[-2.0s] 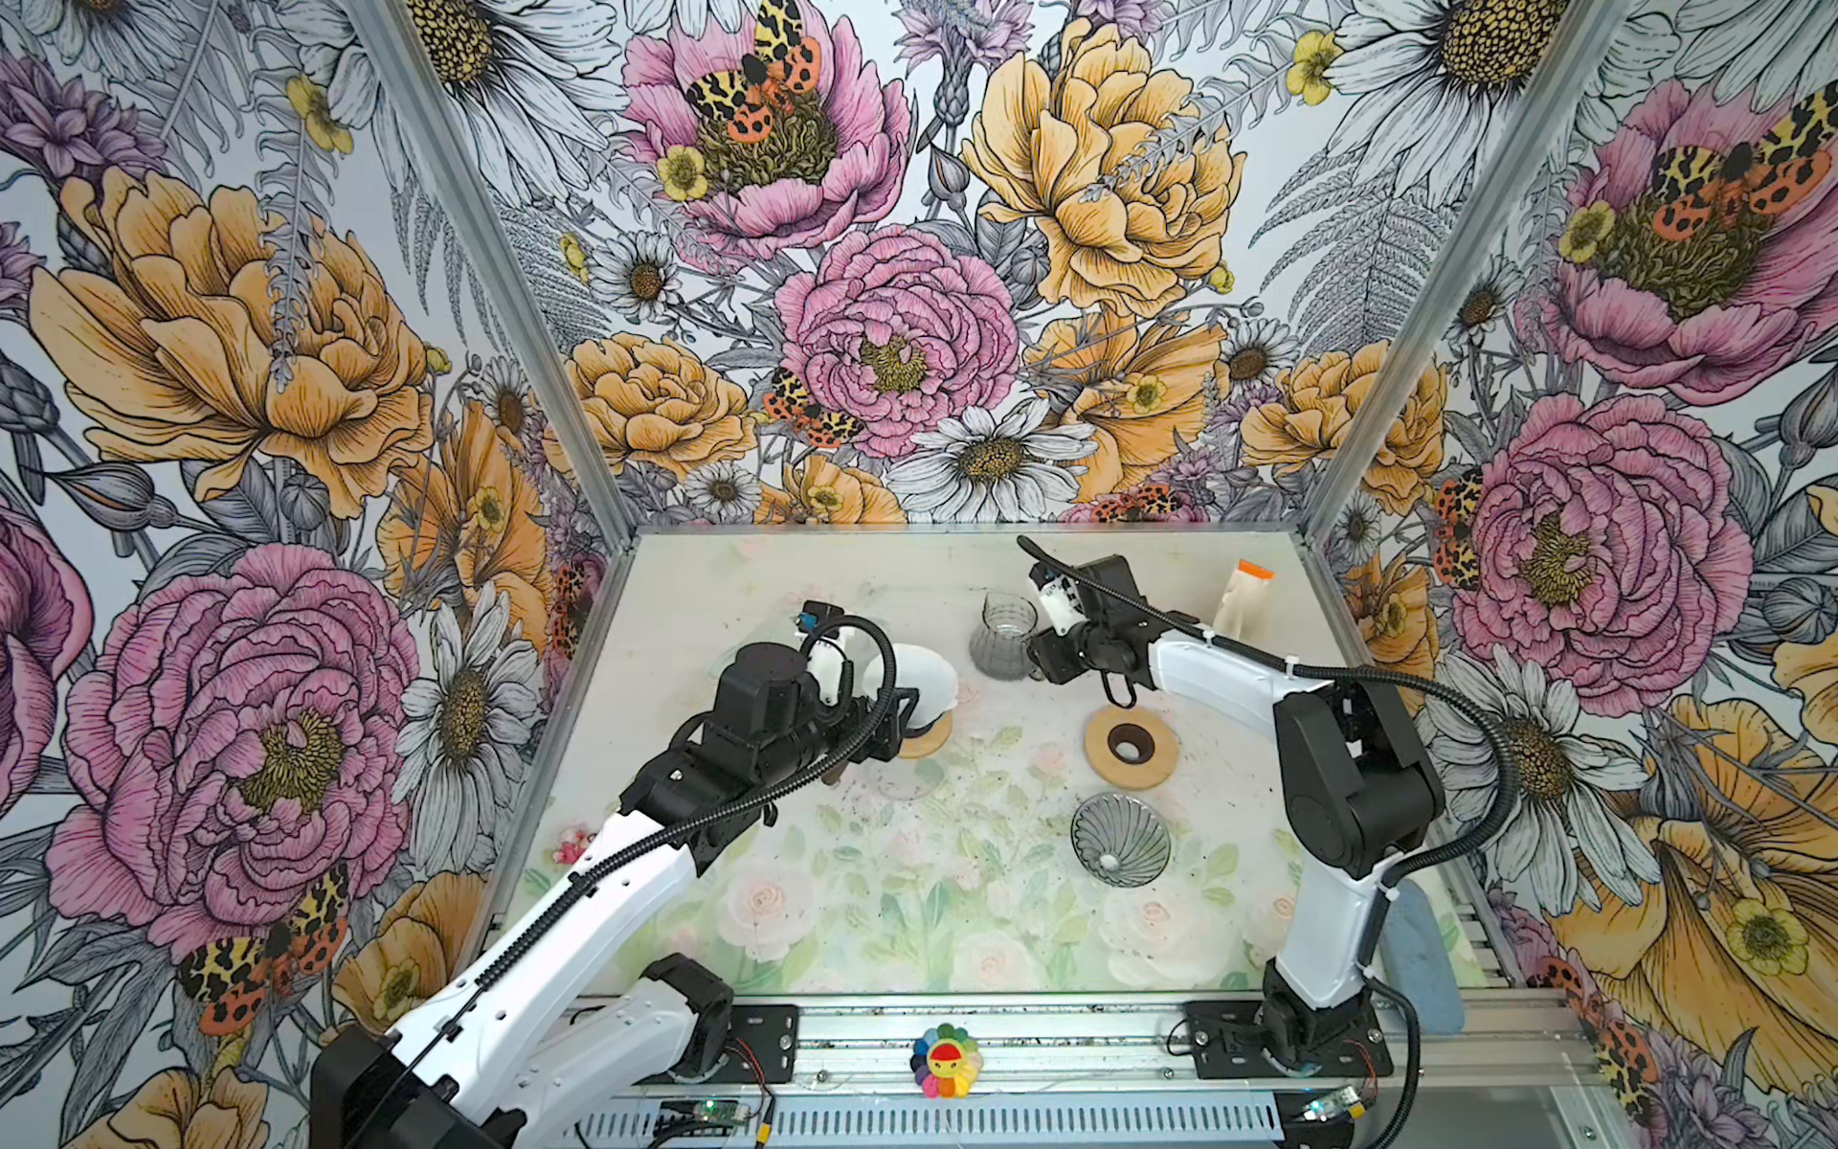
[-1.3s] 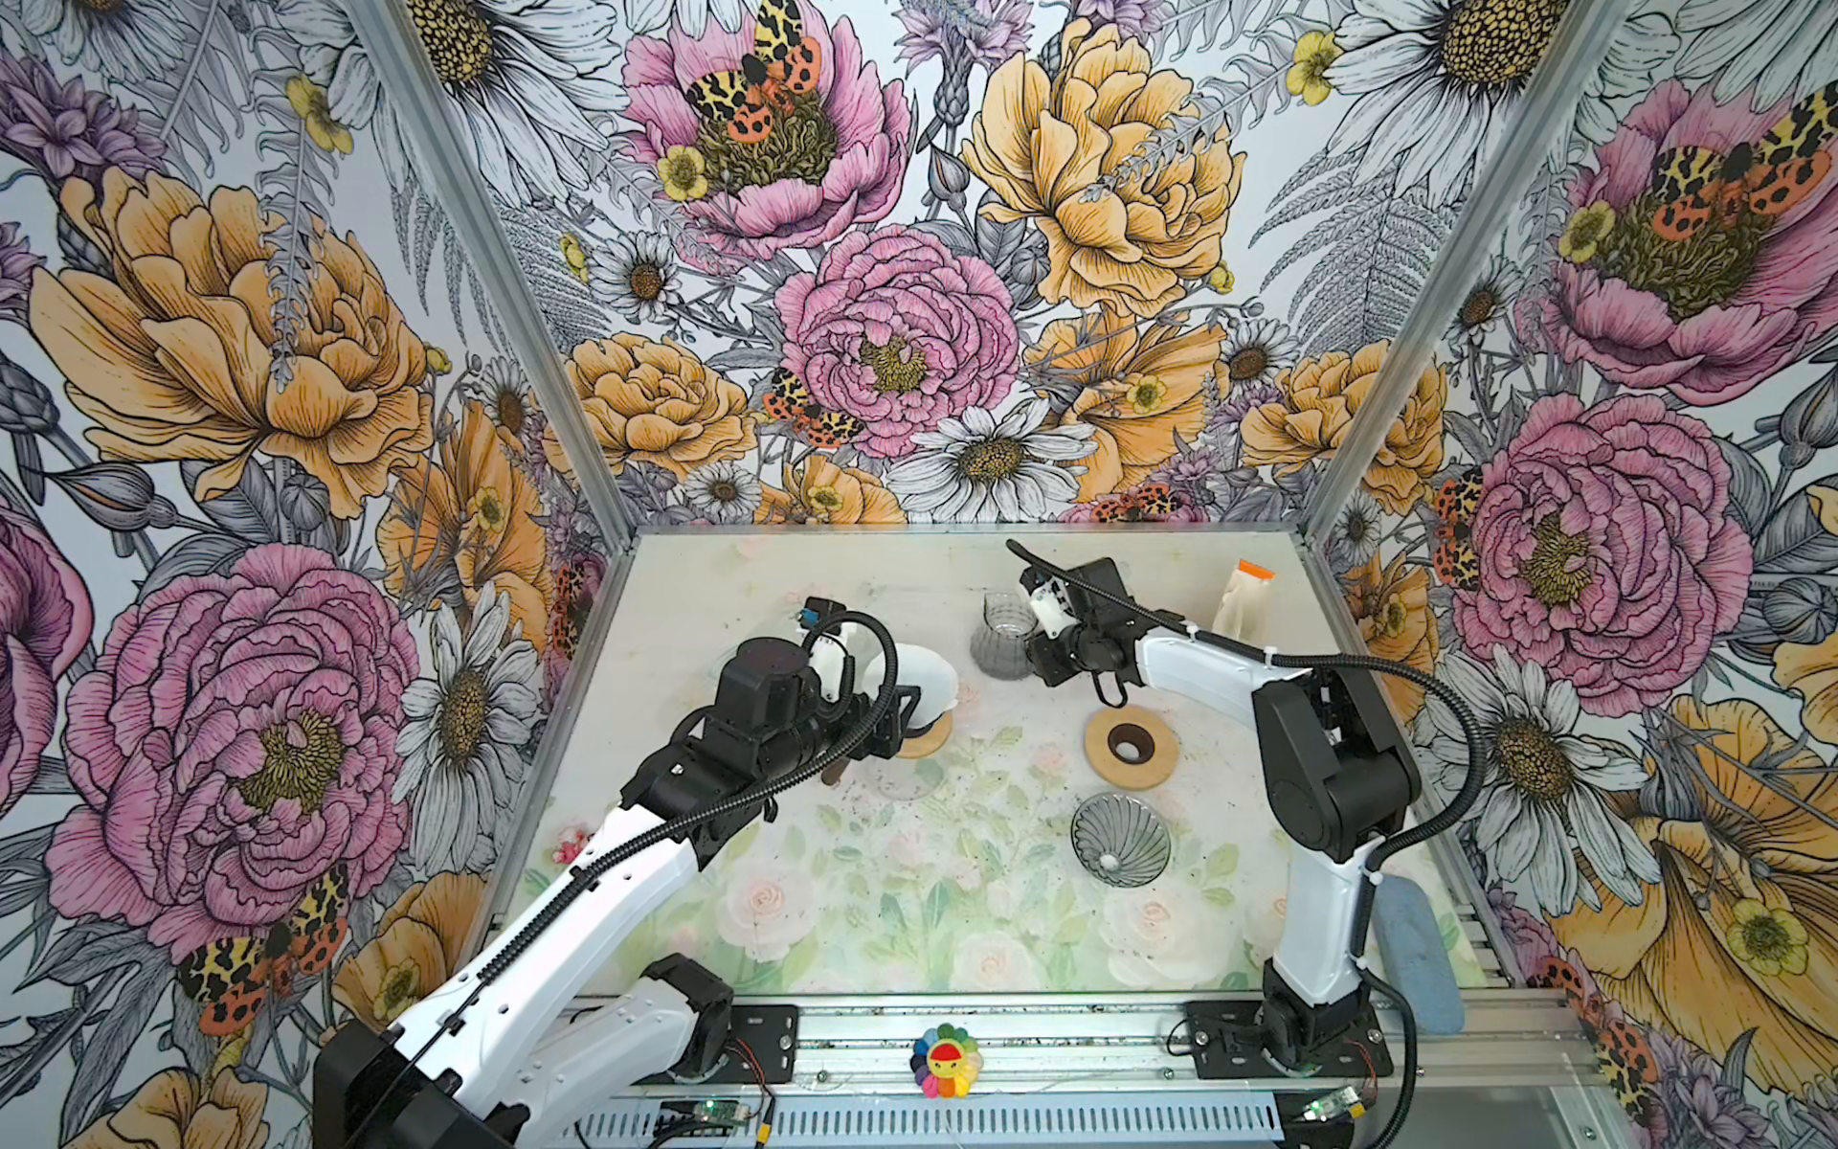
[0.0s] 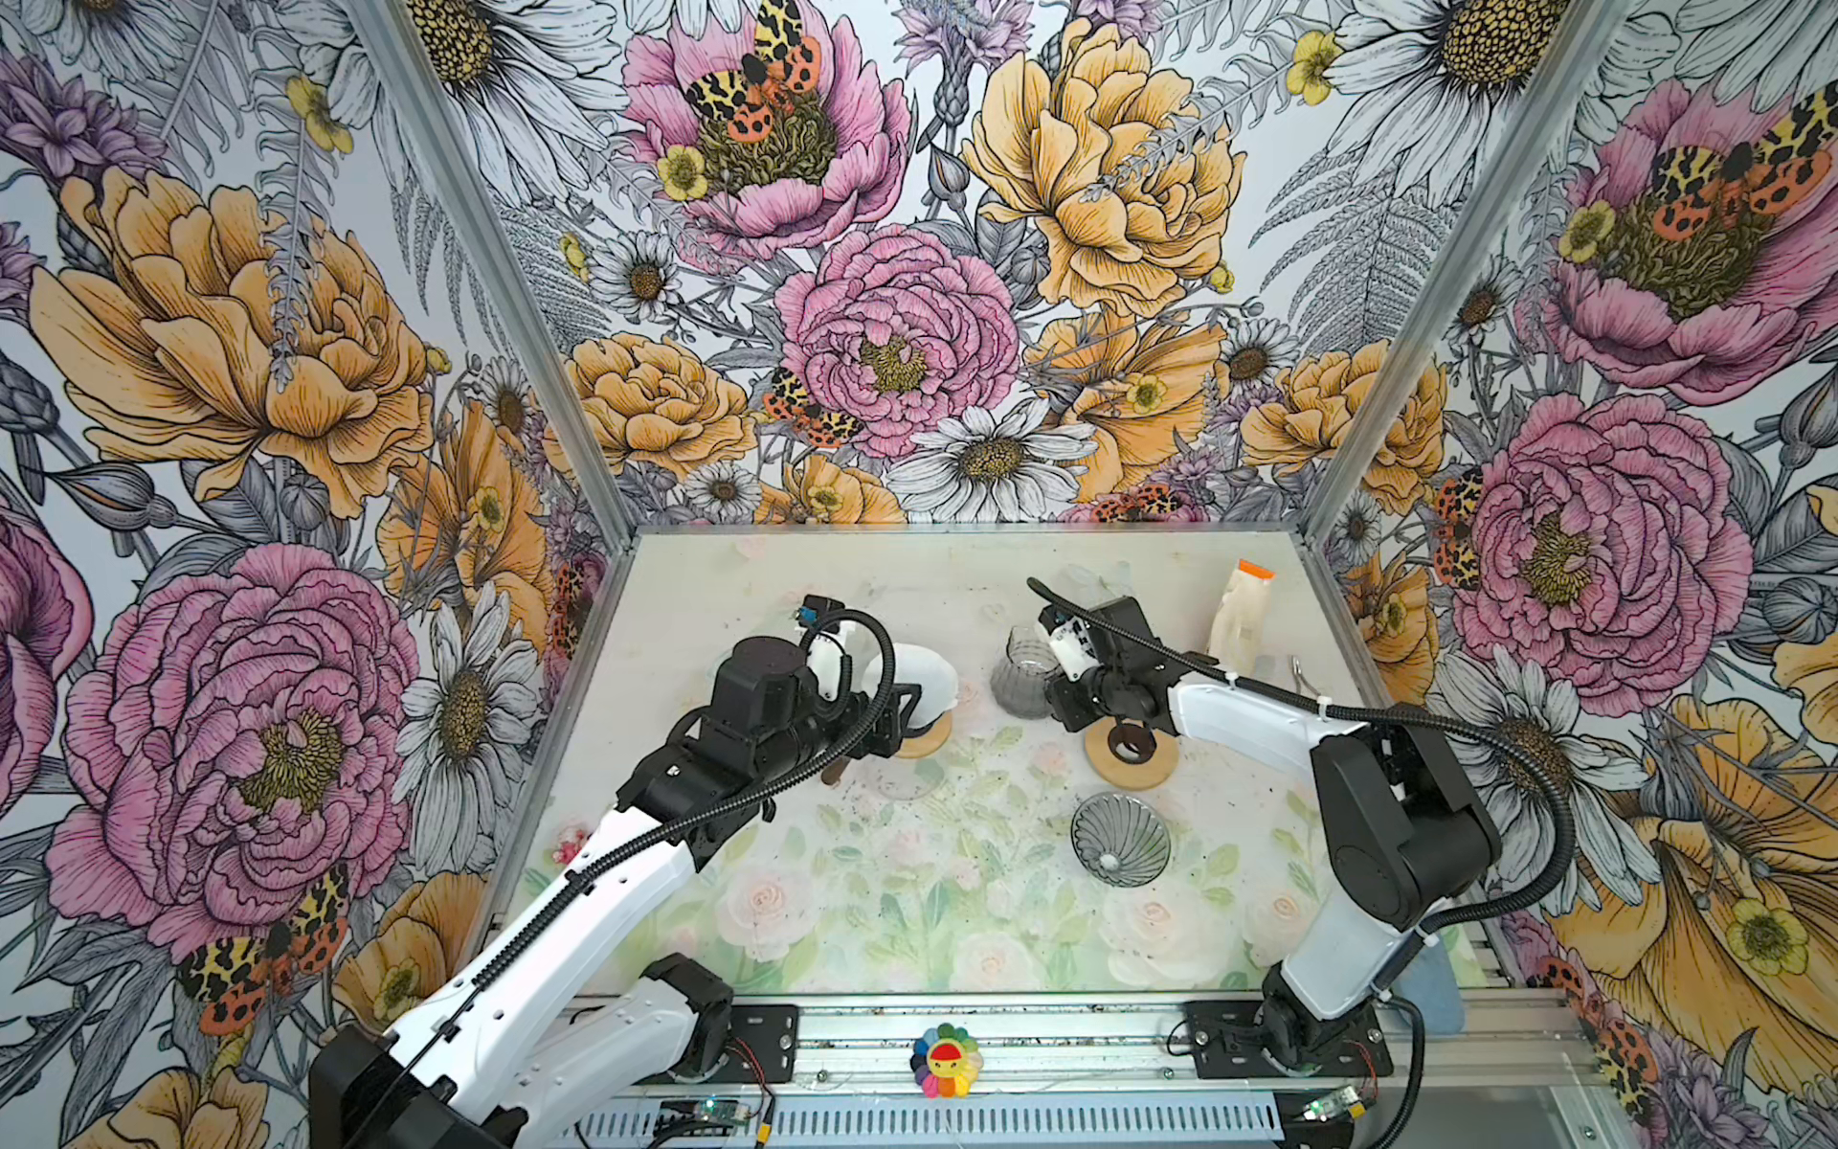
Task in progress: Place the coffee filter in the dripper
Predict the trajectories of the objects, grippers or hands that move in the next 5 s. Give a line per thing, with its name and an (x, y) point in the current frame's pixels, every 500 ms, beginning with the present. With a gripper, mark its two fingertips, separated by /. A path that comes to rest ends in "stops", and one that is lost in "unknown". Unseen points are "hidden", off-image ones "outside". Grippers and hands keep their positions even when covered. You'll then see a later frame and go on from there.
robot's left gripper: (848, 675)/(917, 691) (846, 673)/(916, 690) (847, 675)/(917, 693) (847, 674)/(917, 692) (847, 674)/(917, 693) (853, 668)/(923, 687) (876, 628)/(947, 655) (909, 639)/(977, 667) stops
robot's right gripper: (1048, 696)/(1057, 692) (1058, 714)/(1068, 709) (1057, 726)/(1067, 721) (1055, 736)/(1068, 729) (1054, 740)/(1075, 730) (1058, 725)/(1093, 710) (1112, 678)/(1152, 679) (1174, 733)/(1205, 761) (1157, 741)/(1177, 769) (1147, 734)/(1165, 760) (1139, 737)/(1153, 756)

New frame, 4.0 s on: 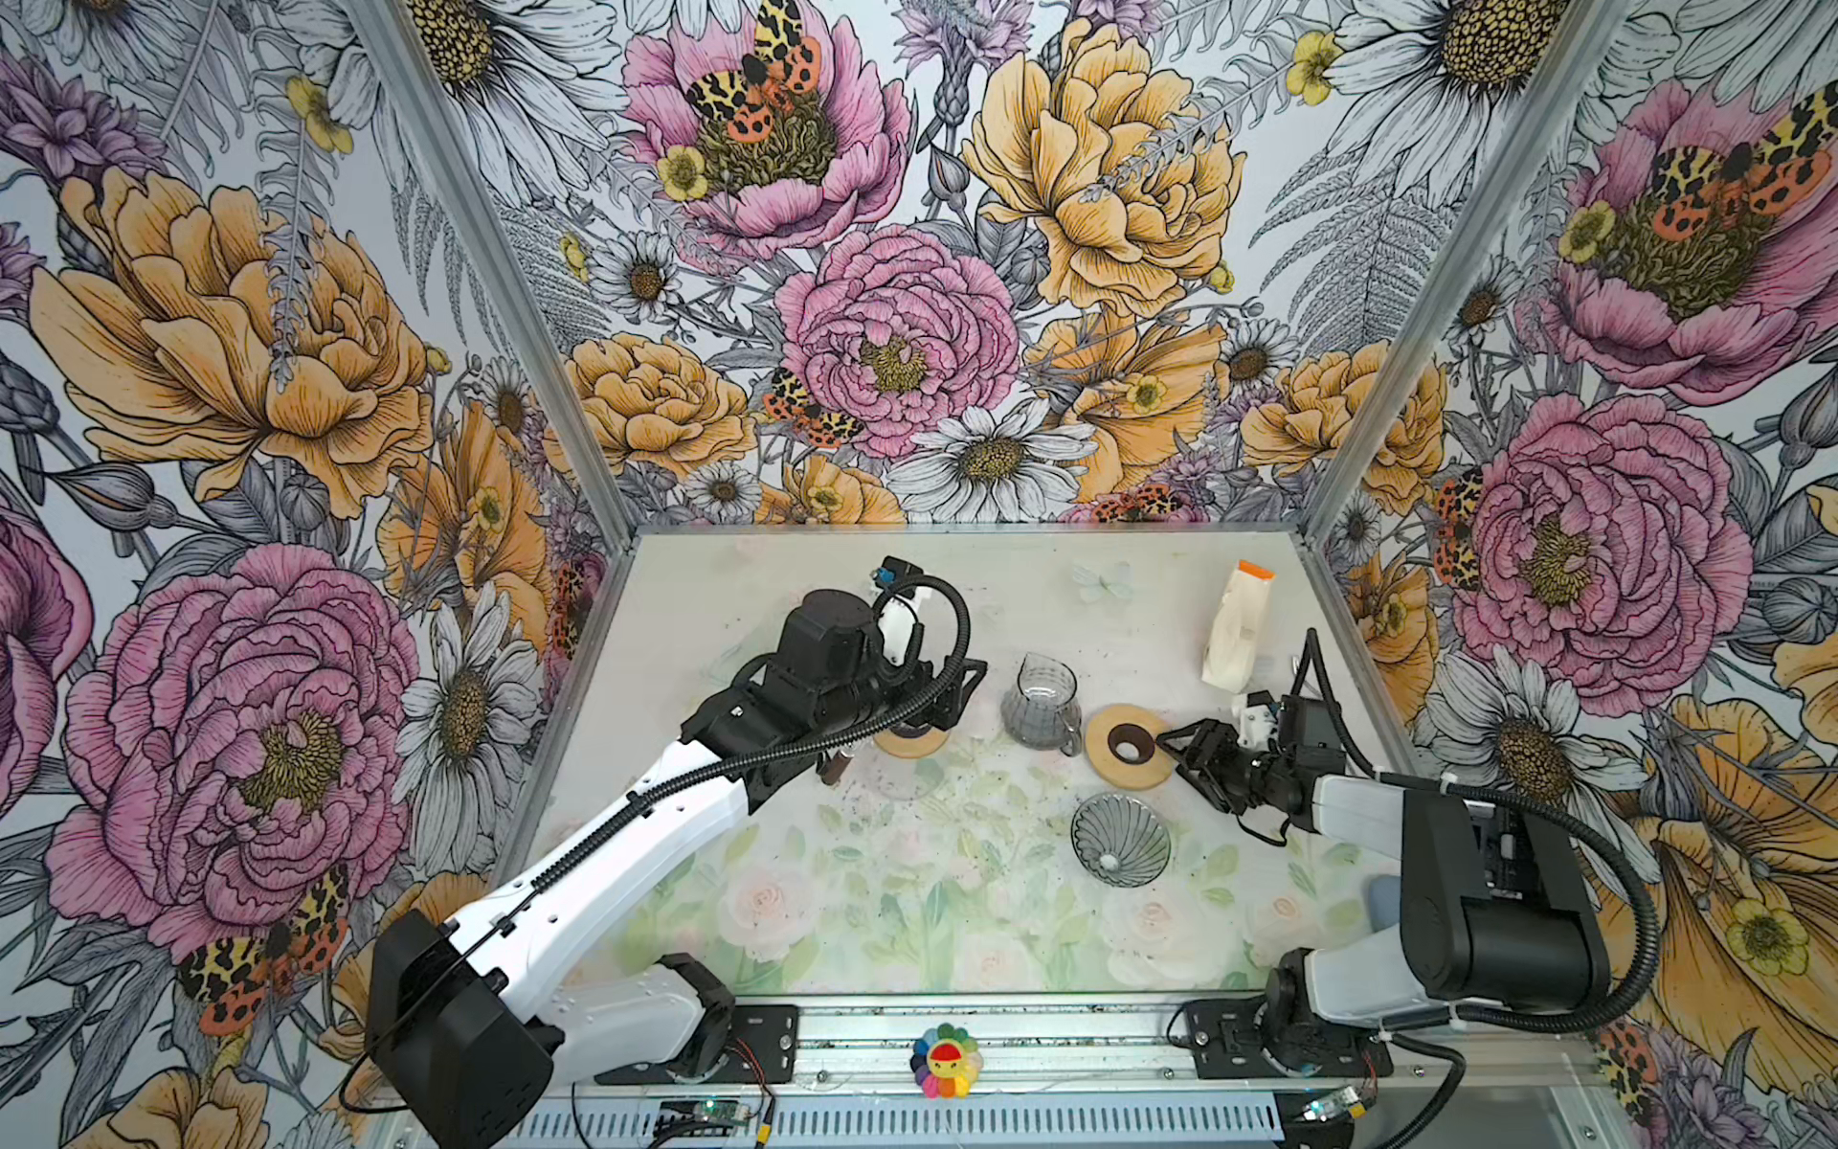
wooden ring holder: (1131, 747) (1131, 747) (1131, 747) (1137, 730) (1147, 702) (1141, 673) (1074, 646) (1058, 644) (1048, 649) stops
robot's left gripper: (917, 641)/(984, 669) (919, 641)/(987, 670) (919, 641)/(987, 670) (920, 642)/(987, 671) (920, 642)/(987, 671) (904, 618)/(973, 646) (889, 611)/(959, 642) stops
robot's right gripper: (1157, 741)/(1177, 769) (1147, 734)/(1165, 760) (1139, 737)/(1153, 756) (1148, 729)/(1155, 738) (1167, 715)/(1172, 721) (1167, 651)/(1171, 656) (1100, 632)/(1104, 636) (1080, 630)/(1083, 635) (1071, 637)/(1074, 642) stops

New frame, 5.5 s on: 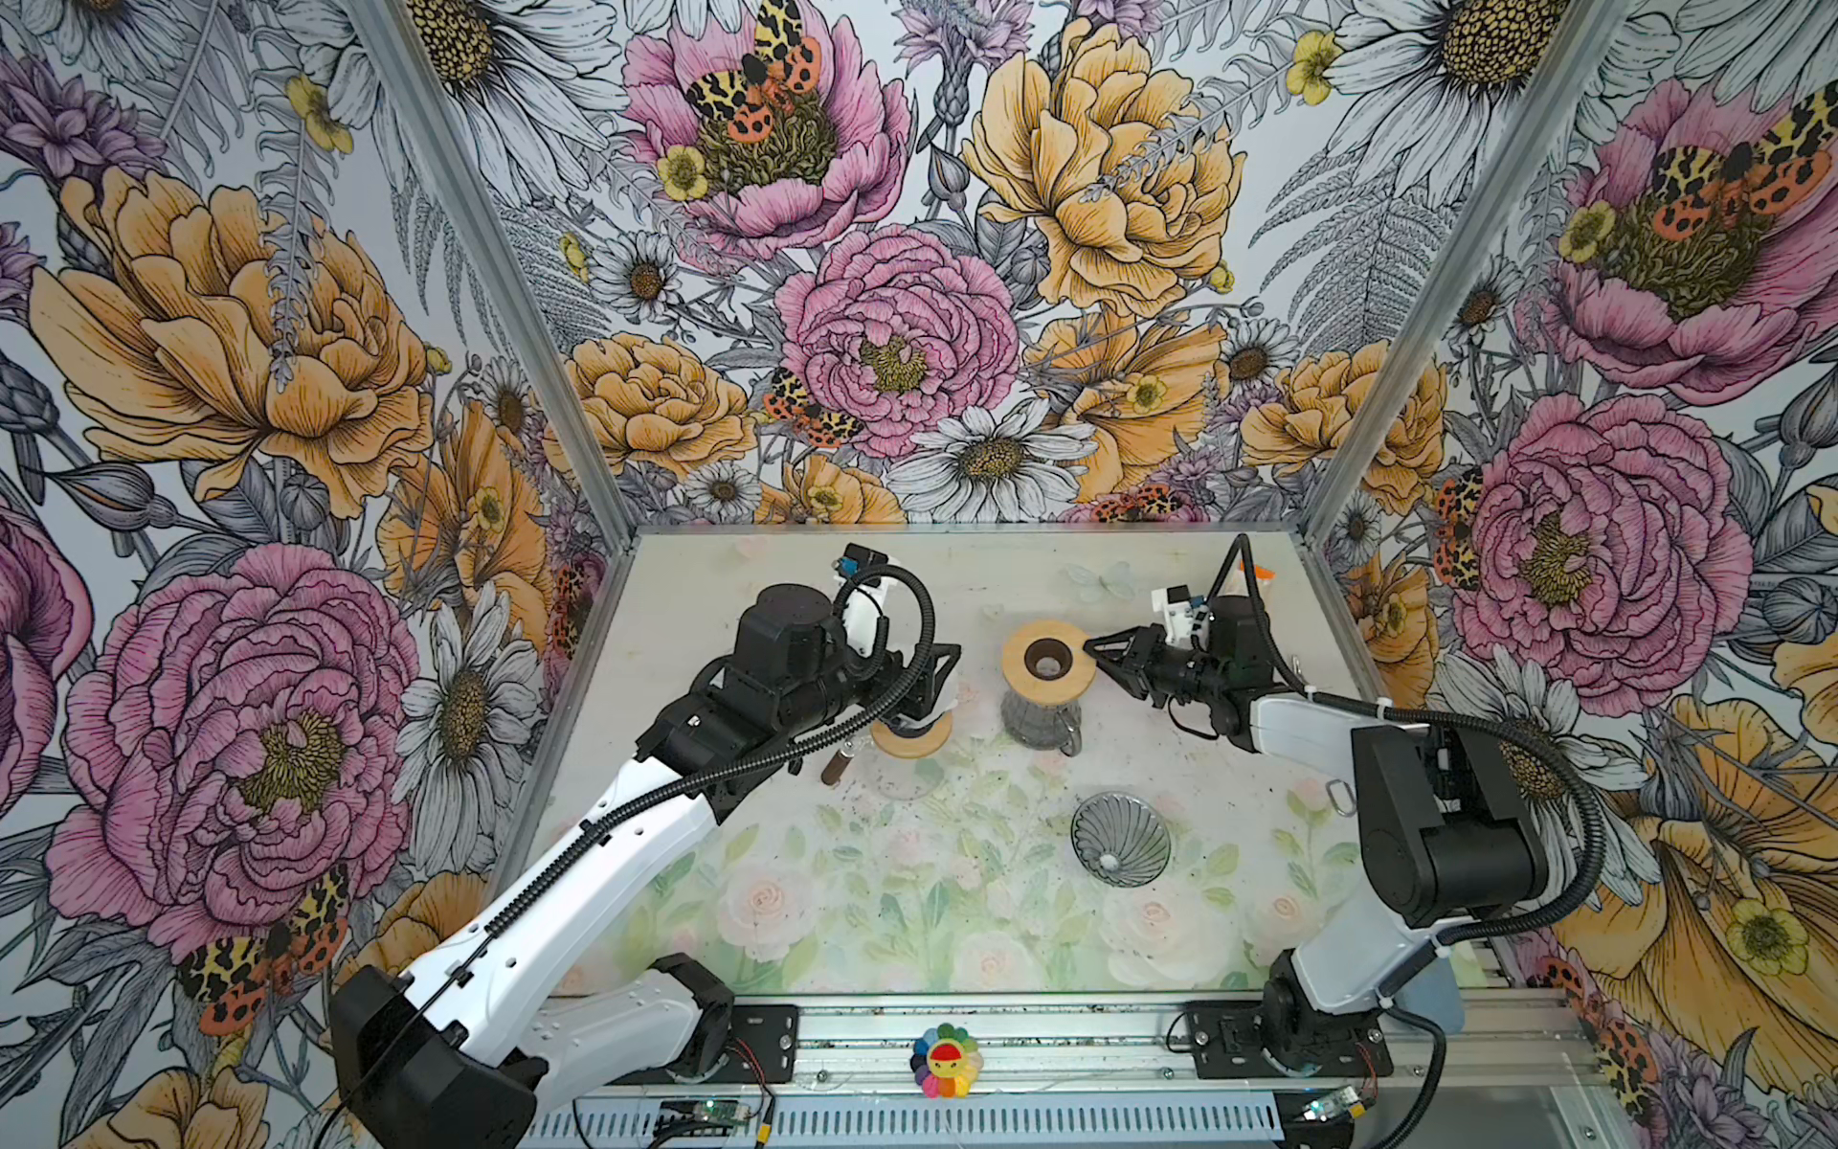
robot's left gripper: (887, 624)/(957, 651) (887, 625)/(957, 653) (889, 627)/(959, 654) (889, 627)/(959, 654) (889, 627)/(959, 654) (888, 630)/(958, 658) (886, 632)/(956, 660) (887, 632)/(956, 660) (876, 640)/(946, 671) (879, 684)/(946, 719) (886, 695)/(952, 729)
robot's right gripper: (1085, 645)/(1090, 656) (1085, 649)/(1092, 661) (1080, 652)/(1086, 664) (1080, 660)/(1085, 669) (1076, 666)/(1080, 674) (1077, 674)/(1082, 682) (1081, 685)/(1089, 696) (1100, 683)/(1115, 695) (1137, 718)/(1164, 727) (1163, 799)/(1200, 806) (1155, 842)/(1191, 850)

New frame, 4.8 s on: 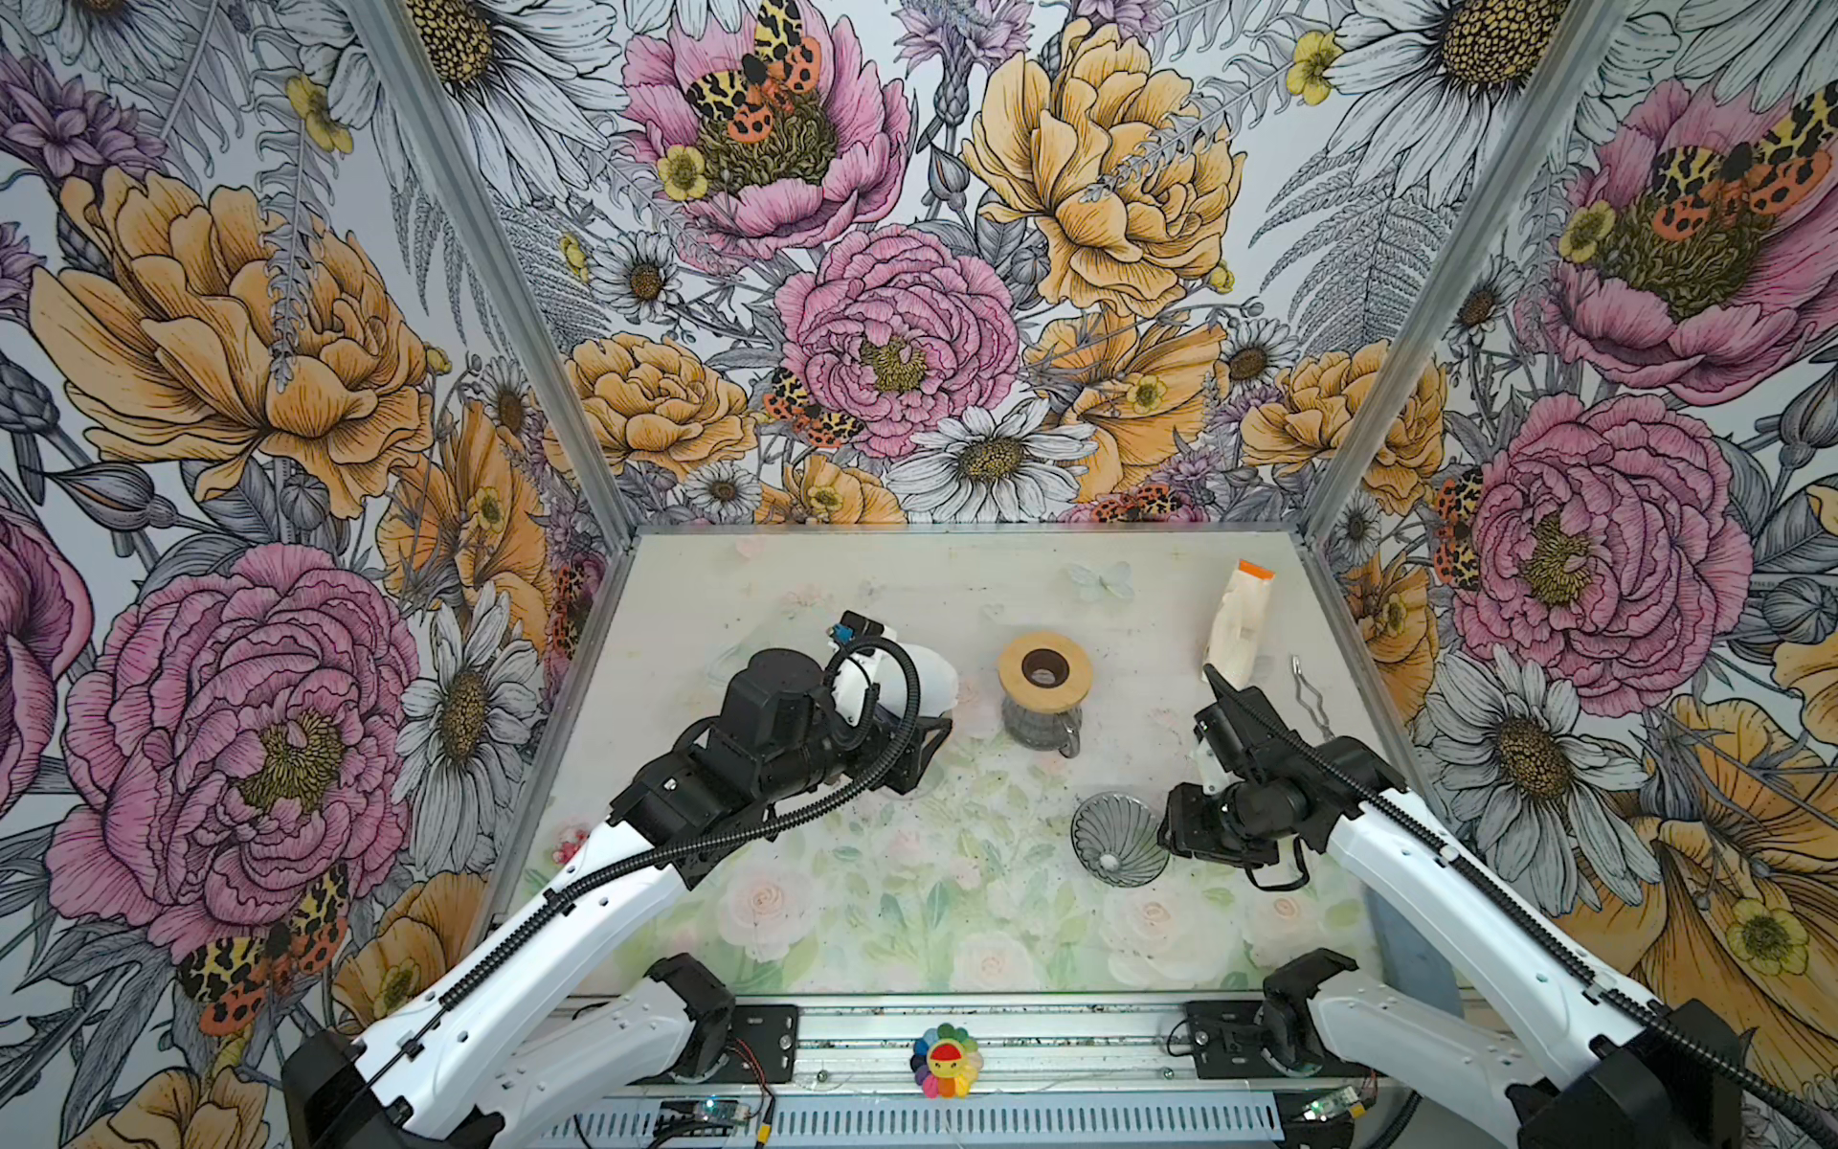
ribbed glass dripper: (1120, 839) (1120, 839) (1118, 834) (1114, 825) (1111, 819) (1109, 754) (1088, 701) (1062, 654) (1052, 643) (1053, 656) (1055, 667)
robot's left gripper: (882, 692)/(949, 727) (887, 696)/(953, 729) (896, 688)/(963, 720) (905, 679)/(972, 711) (911, 670)/(978, 703) (929, 620)/(999, 650) (955, 594)/(1026, 619) (948, 580)/(1015, 595) (963, 589)/(1027, 600) (967, 595)/(1027, 606) (984, 607)/(1038, 617)
robot's right gripper: (1161, 839)/(1200, 846) (1140, 840)/(1170, 848) (1136, 835)/(1152, 839) (1138, 829)/(1147, 832) (1141, 826)/(1146, 827) (1143, 757)/(1148, 758) (1118, 671)/(1123, 672) (1091, 632)/(1095, 633) (1075, 637)/(1079, 638) (1077, 650)/(1081, 652) (1089, 667)/(1093, 668)

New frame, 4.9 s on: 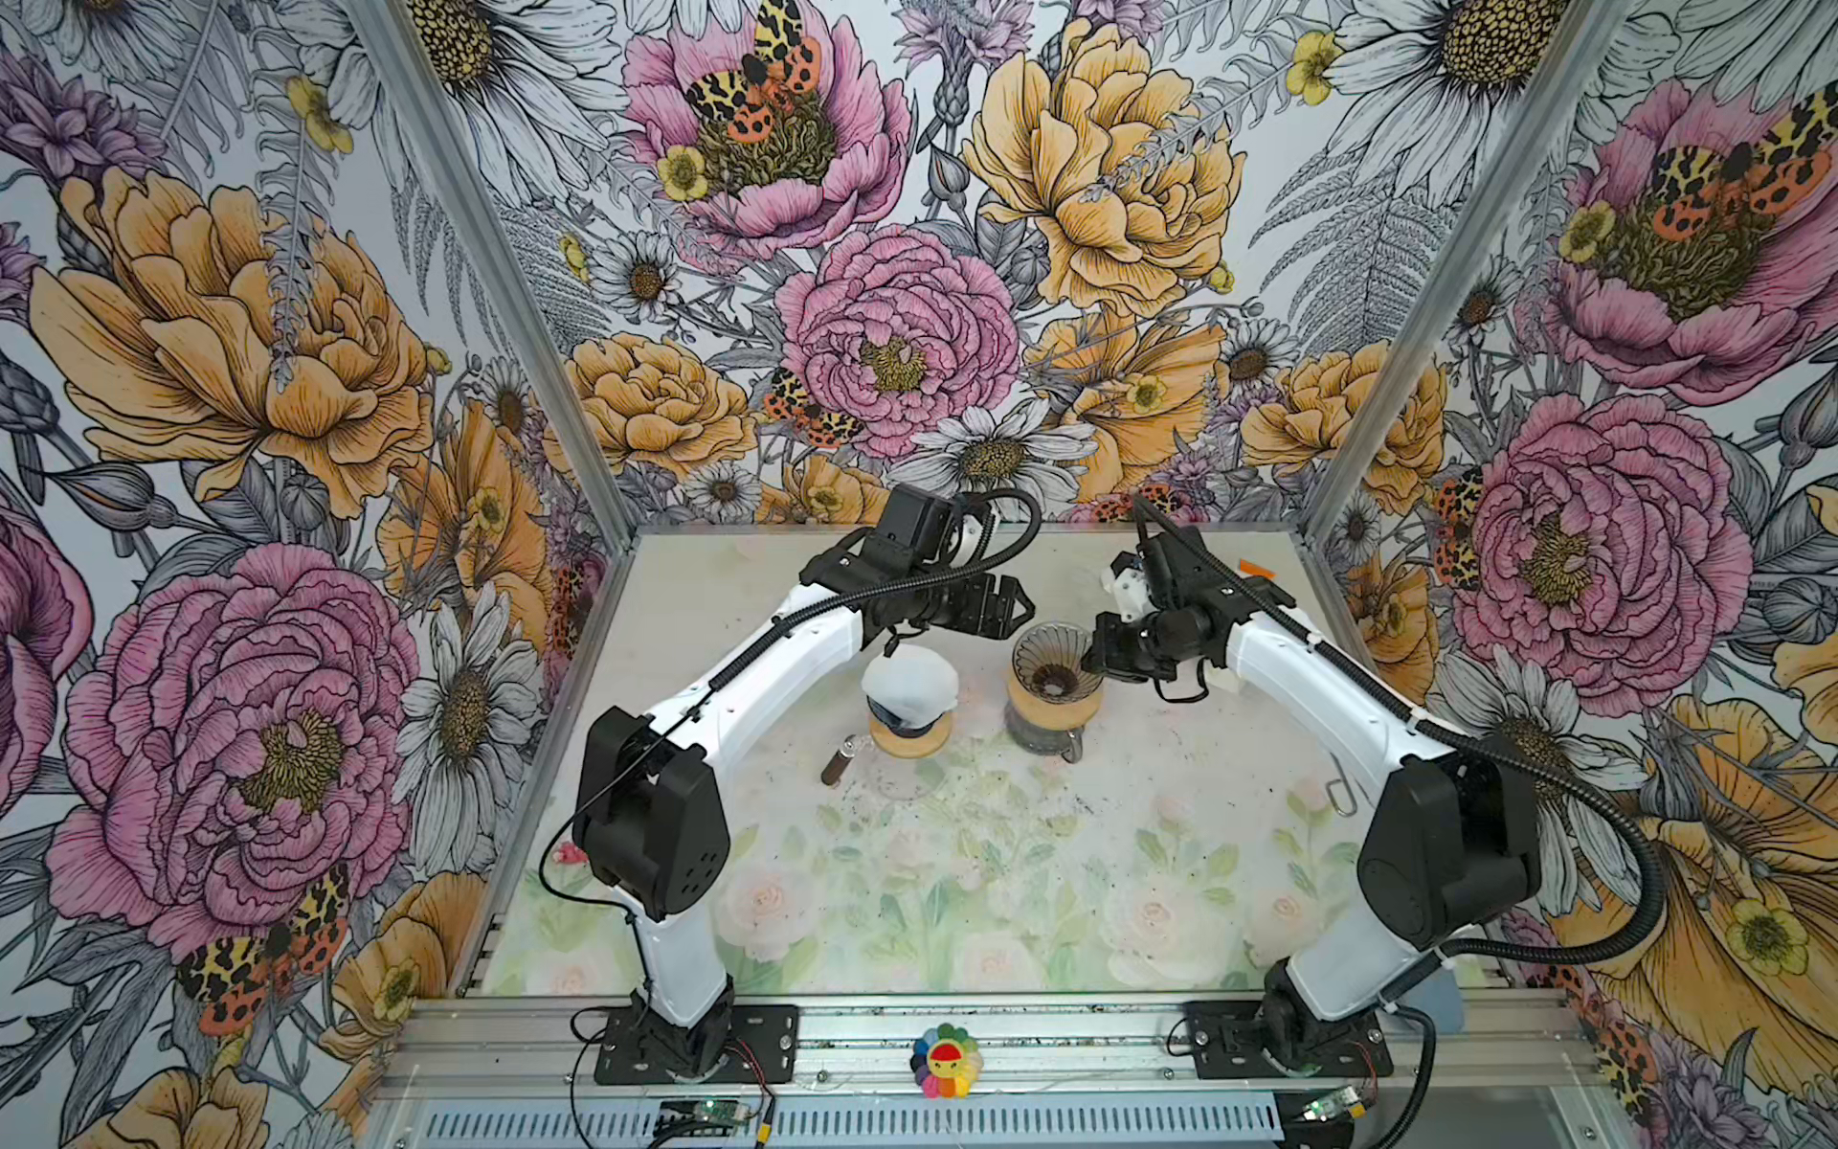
robot's left gripper: (979, 603)/(1033, 613) (997, 624)/(1045, 633) (1011, 631)/(1049, 639) (1015, 634)/(1042, 640) (1017, 641)/(1036, 645) stops
robot's right gripper: (1085, 665)/(1089, 666) (1088, 653)/(1106, 656) (1111, 643)/(1127, 644) (1108, 654)/(1120, 654) (1105, 658)/(1115, 658) (1104, 659)/(1112, 660) stops

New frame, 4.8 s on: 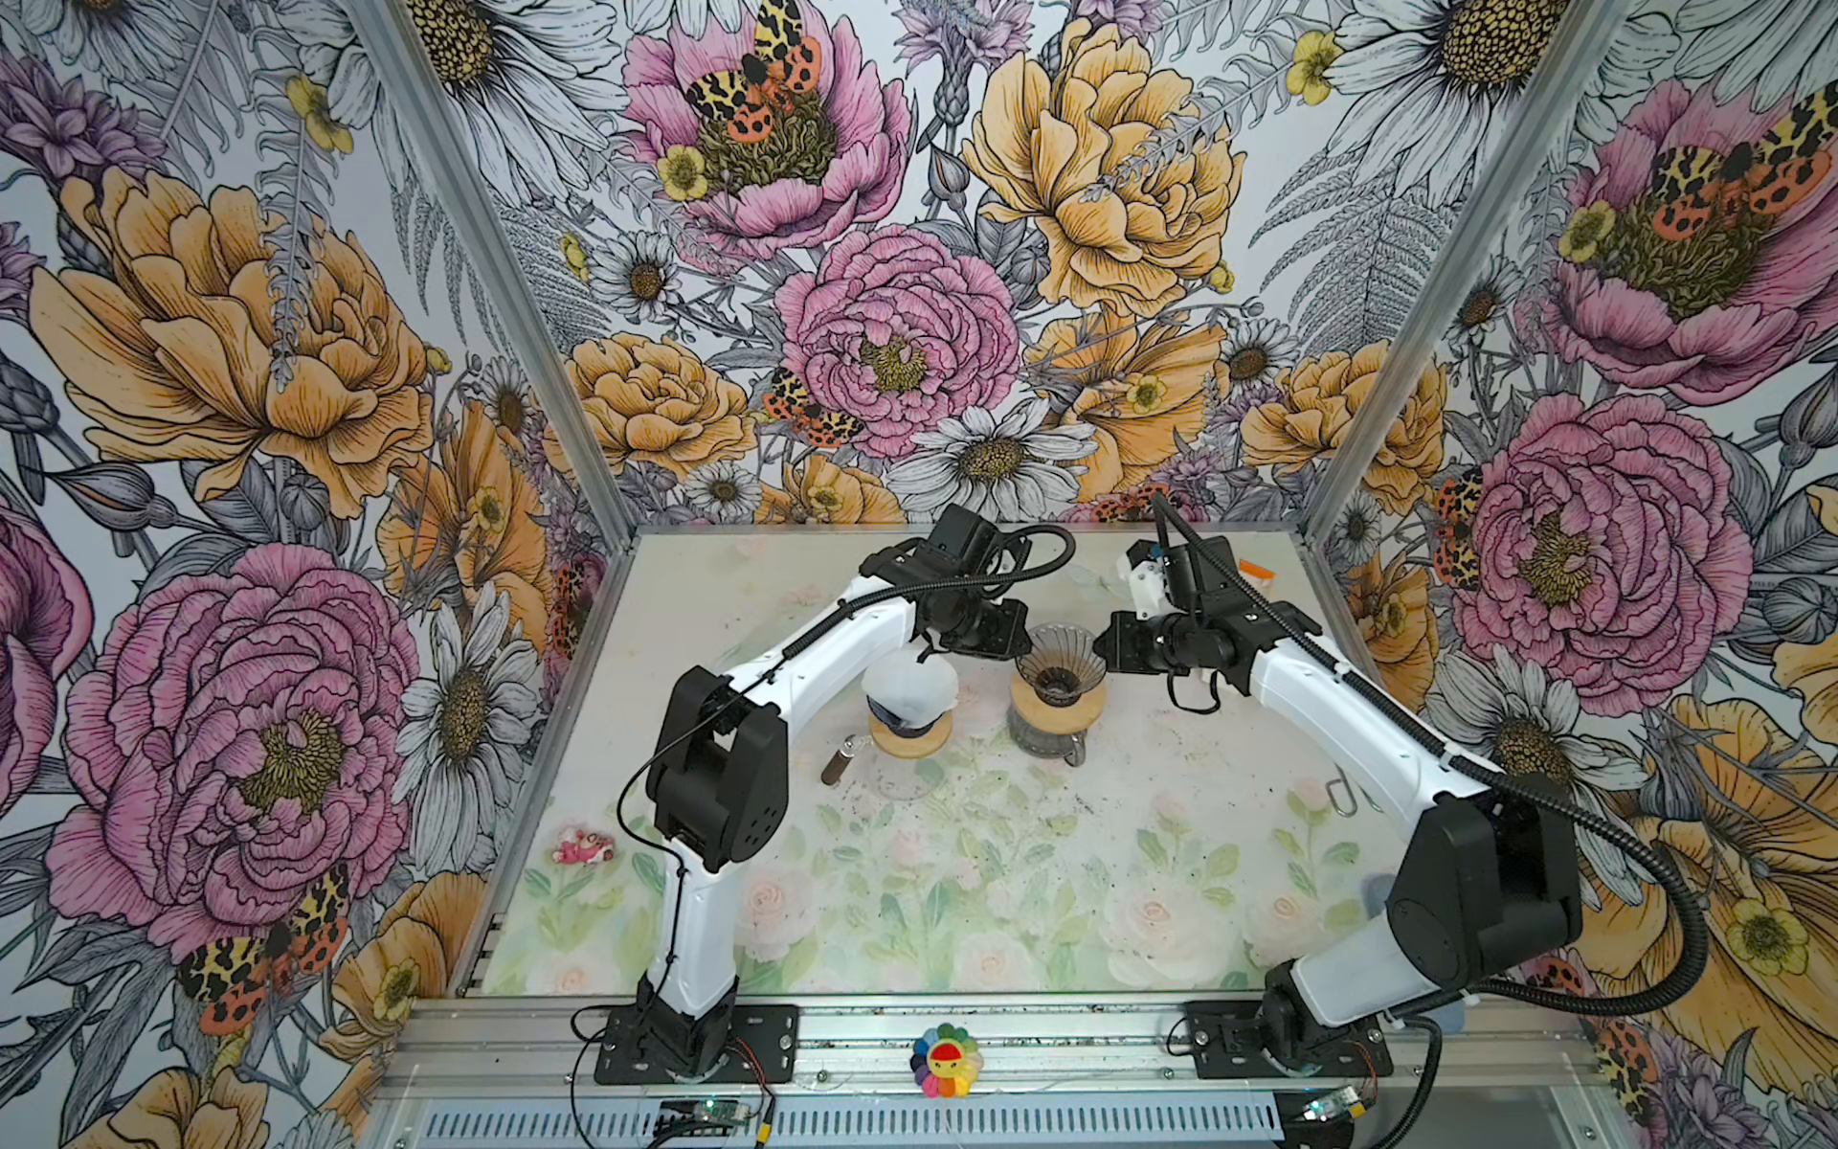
robot's left gripper: (1024, 649)/(1030, 649) (1024, 652)/(1031, 653) (1022, 651)/(1033, 652) (1020, 636)/(1041, 639) (1004, 598)/(1049, 608) (976, 603)/(1039, 620) stops
robot's right gripper: (1096, 650)/(1100, 650) (1096, 657)/(1100, 658) (1090, 670)/(1103, 671) (1091, 648)/(1116, 649) (1178, 617)/(1204, 623) (1236, 648)/(1255, 656) (1231, 645)/(1249, 652) (1229, 638)/(1243, 644) stops

